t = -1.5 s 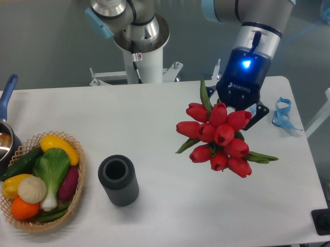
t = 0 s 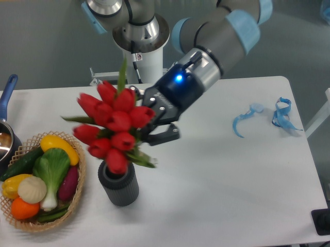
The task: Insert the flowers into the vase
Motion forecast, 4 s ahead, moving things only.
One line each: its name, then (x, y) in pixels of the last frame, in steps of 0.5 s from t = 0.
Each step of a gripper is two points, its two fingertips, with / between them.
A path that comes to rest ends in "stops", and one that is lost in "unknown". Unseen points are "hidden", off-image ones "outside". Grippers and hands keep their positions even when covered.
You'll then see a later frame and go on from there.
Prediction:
red tulip bouquet: (114, 127) (108, 129) (103, 130) (97, 132) (112, 150) (119, 162) (121, 168) (126, 169) (116, 166)
gripper: (118, 149)/(110, 141) (89, 133)/(84, 124) (87, 141)/(83, 132) (94, 150)/(89, 141) (113, 165)/(108, 157) (119, 174)/(113, 164) (131, 183)/(113, 155) (152, 182)/(130, 156) (211, 160)/(182, 143)

